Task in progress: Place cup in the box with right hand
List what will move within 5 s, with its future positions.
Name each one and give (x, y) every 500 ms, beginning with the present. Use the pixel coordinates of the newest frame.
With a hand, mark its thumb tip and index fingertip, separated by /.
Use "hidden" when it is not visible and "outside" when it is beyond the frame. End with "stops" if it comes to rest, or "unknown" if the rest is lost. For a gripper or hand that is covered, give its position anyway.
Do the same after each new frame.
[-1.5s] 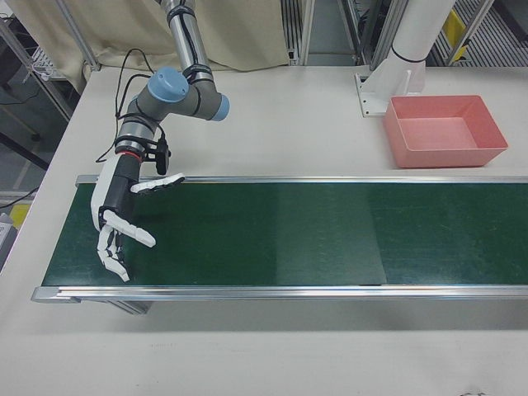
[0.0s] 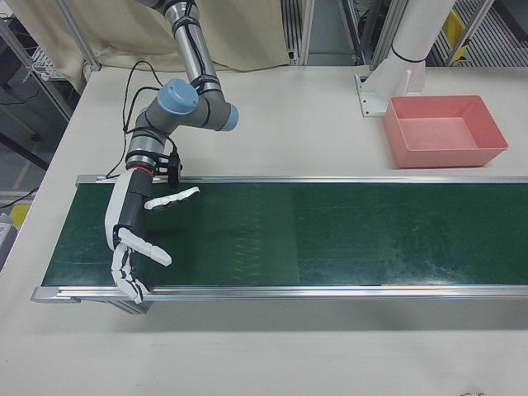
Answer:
five-fingered robot hand: (198, 191)/(169, 262) (196, 192)/(166, 262) (194, 194)/(163, 262) (196, 196)/(166, 263) (201, 198)/(171, 265) (205, 198)/(175, 264) (209, 192)/(178, 259) (221, 191)/(192, 258) (236, 194)/(212, 260) (223, 196)/(199, 263) (209, 199)/(186, 265)

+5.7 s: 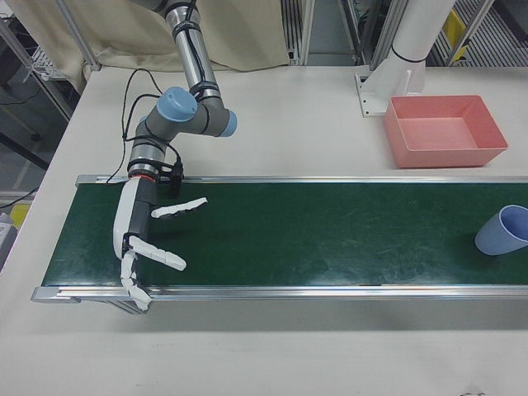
blue plastic cup: (505, 230) (477, 230) (449, 230) (421, 230) (393, 229) (364, 229) (333, 229) (303, 229) (274, 230) (244, 230) (221, 230)
five-fingered robot hand: (206, 200)/(184, 266) (214, 203)/(190, 269) (222, 204)/(198, 271) (232, 203)/(211, 269) (240, 201)/(221, 267) (245, 200)/(229, 265) (248, 200)/(232, 265) (250, 201)/(235, 265) (250, 202)/(235, 265) (250, 202)/(236, 265) (246, 204)/(232, 262)

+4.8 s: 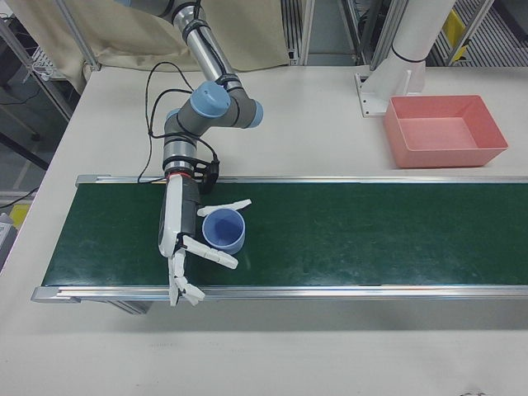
blue plastic cup: (224, 230) (215, 230) (268, 194) (340, 145) (412, 98) (443, 85) (452, 96) (446, 107) (426, 119) (412, 126) hidden
five-fingered robot hand: (250, 202)/(236, 265) (238, 209)/(225, 257) (287, 176)/(283, 212) (355, 130)/(363, 155) (422, 86)/(442, 99) (451, 75)/(470, 85) (459, 86)/(478, 96) (464, 86)/(485, 103) (465, 78)/(494, 105) (459, 80)/(491, 107) (435, 102)/(465, 108)

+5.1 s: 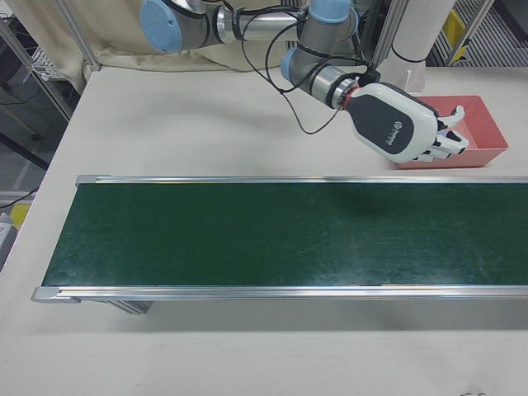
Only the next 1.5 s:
five-fingered robot hand: (431, 106)/(460, 108) (307, 110)/(308, 136) (184, 114)/(157, 164) (125, 112)/(90, 169)

